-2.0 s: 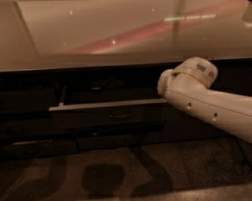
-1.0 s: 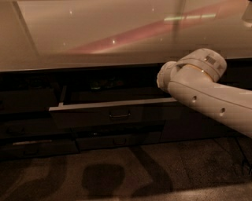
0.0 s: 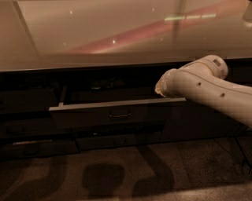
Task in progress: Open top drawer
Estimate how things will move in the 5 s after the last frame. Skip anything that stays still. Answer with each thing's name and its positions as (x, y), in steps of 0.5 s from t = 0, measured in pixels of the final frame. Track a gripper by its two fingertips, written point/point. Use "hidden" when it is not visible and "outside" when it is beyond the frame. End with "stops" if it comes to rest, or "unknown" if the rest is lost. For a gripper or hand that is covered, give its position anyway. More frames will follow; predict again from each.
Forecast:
dark grey drawer with handle: (117, 103) (117, 103) (117, 103) (117, 103) (117, 103) (117, 105) (117, 106) (117, 107) (118, 110) (118, 113) (118, 115)
green chip bag: (107, 82) (107, 82) (107, 82) (107, 82) (107, 82) (107, 84) (107, 84) (107, 86) (107, 89) (107, 93) (108, 94)
robot gripper with yellow fingers: (155, 94)/(159, 86) (156, 99)/(159, 93) (155, 101)/(158, 95) (155, 101)/(157, 96) (155, 101)/(157, 96) (156, 102)/(157, 97) (155, 104)/(157, 99) (155, 107)/(157, 101) (154, 111)/(156, 105) (152, 111)/(155, 105) (152, 109)/(156, 101)

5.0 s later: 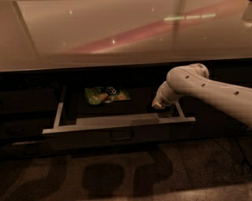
dark grey drawer with handle: (118, 115) (118, 115) (118, 115) (119, 120) (119, 123) (119, 127) (119, 128) (119, 128) (120, 130) (120, 134) (120, 138)
green chip bag: (108, 94) (108, 94) (108, 95) (108, 101) (108, 104) (108, 108) (108, 110) (108, 110) (108, 112) (108, 117) (108, 121)
robot gripper with yellow fingers: (152, 109)/(156, 101) (151, 115)/(161, 97) (150, 121)/(163, 98) (151, 130)/(164, 104) (153, 136)/(165, 110) (154, 143)/(165, 115) (155, 145)/(165, 117) (155, 145)/(165, 117) (156, 149)/(166, 119) (156, 155)/(166, 123) (157, 161)/(167, 126)

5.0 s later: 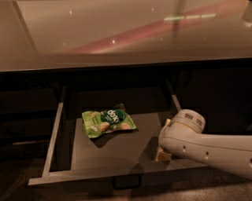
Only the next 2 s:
robot gripper with yellow fingers: (157, 161)/(167, 126) (159, 163)/(169, 128) (160, 165)/(171, 130) (159, 158)/(170, 118) (161, 140)/(175, 98)

